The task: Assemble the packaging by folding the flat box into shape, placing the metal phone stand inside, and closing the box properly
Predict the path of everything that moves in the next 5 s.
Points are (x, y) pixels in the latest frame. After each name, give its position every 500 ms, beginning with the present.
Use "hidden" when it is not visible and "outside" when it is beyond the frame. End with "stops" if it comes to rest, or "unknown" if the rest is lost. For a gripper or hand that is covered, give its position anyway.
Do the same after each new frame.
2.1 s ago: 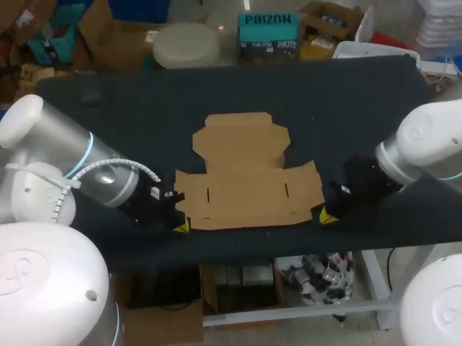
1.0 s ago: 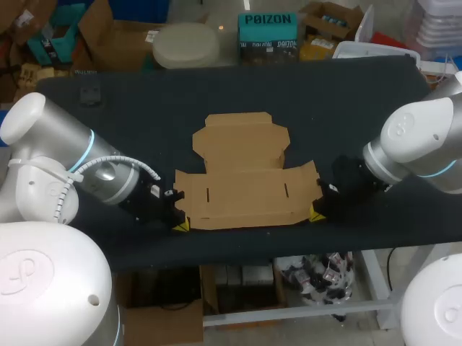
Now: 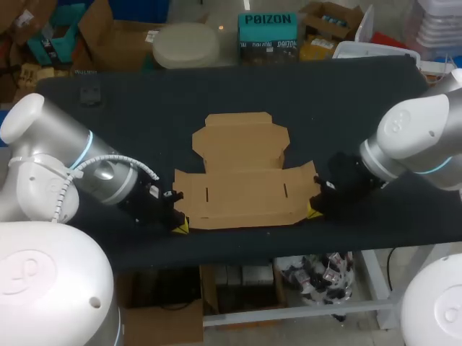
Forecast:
robot's left gripper: (182, 227) (190, 224) (194, 221) (199, 220) (202, 220) (204, 220) (207, 218) (208, 217) (211, 219) (216, 220) (220, 221)
robot's right gripper: (312, 214) (311, 213) (311, 211) (309, 211) (308, 212) (304, 213) (302, 213) (302, 212) (300, 212) (299, 213) (296, 214)

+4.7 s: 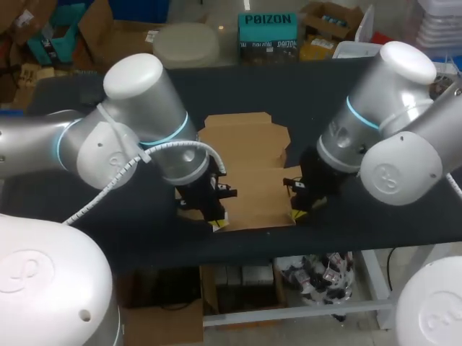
robot's left gripper: (217, 221) (221, 221) (222, 222) (221, 222) (217, 211) (205, 199) (199, 183) (182, 162) (173, 152) (172, 148) (167, 132)
robot's right gripper: (298, 213) (295, 216) (293, 219) (291, 219) (306, 202) (325, 185) (338, 164) (344, 142) (345, 140) (342, 134) (326, 132)

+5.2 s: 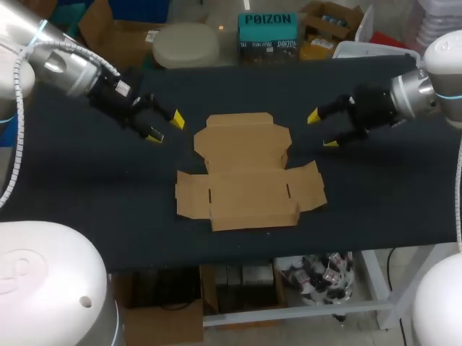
brown cardboard box: (248, 175) (248, 175) (248, 175) (248, 175) (248, 175) (247, 175) (247, 173) (250, 167) (252, 161) (248, 157) (246, 151)
robot's left gripper: (167, 129) (166, 127) (163, 127) (162, 128) (159, 129) (156, 132) (154, 134) (157, 133) (160, 129) (167, 127) (170, 118)
robot's right gripper: (321, 132) (310, 133) (301, 135) (298, 138) (291, 138) (287, 139) (283, 138) (289, 129) (293, 124) (287, 117) (291, 111)

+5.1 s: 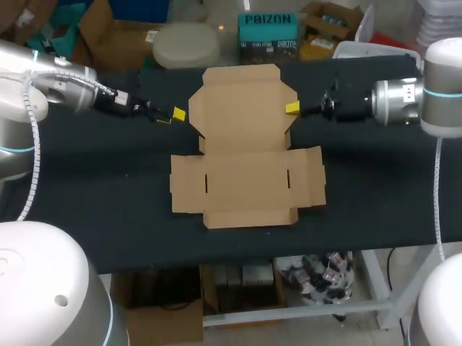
brown cardboard box: (246, 149) (247, 147) (248, 144) (247, 142) (245, 137) (244, 133) (244, 131) (243, 128) (244, 124) (248, 118) (252, 113)
robot's left gripper: (172, 116) (185, 108) (203, 100) (206, 98) (213, 96) (217, 95) (218, 94) (219, 94) (219, 90) (224, 82) (231, 76)
robot's right gripper: (292, 110) (295, 109) (295, 107) (292, 104) (292, 100) (291, 97) (290, 95) (292, 95) (315, 89) (335, 100) (346, 121)

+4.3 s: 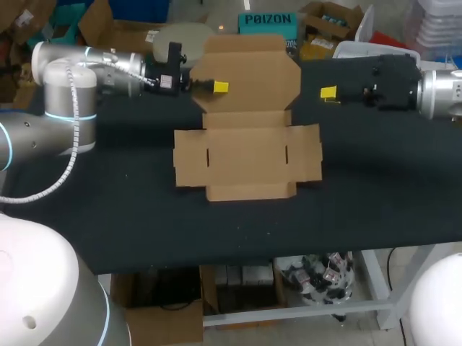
brown cardboard box: (247, 120) (251, 115) (254, 111) (256, 108) (257, 108) (258, 106) (259, 105) (258, 102) (259, 99) (258, 99) (255, 104)
robot's left gripper: (222, 85) (229, 78) (230, 74) (230, 74) (230, 74) (230, 74) (234, 71) (232, 70) (231, 69) (231, 69) (227, 75)
robot's right gripper: (329, 96) (343, 112) (347, 132) (348, 133) (352, 149) (361, 176) (365, 183) stops

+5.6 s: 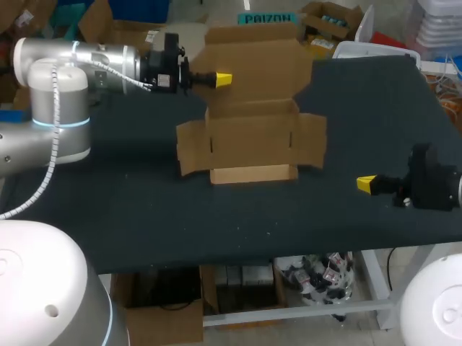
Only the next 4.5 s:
robot's right gripper: (364, 183) (360, 183) (335, 185) (325, 179) (301, 180) (282, 180) (269, 177) (254, 173) (249, 171) (253, 172)

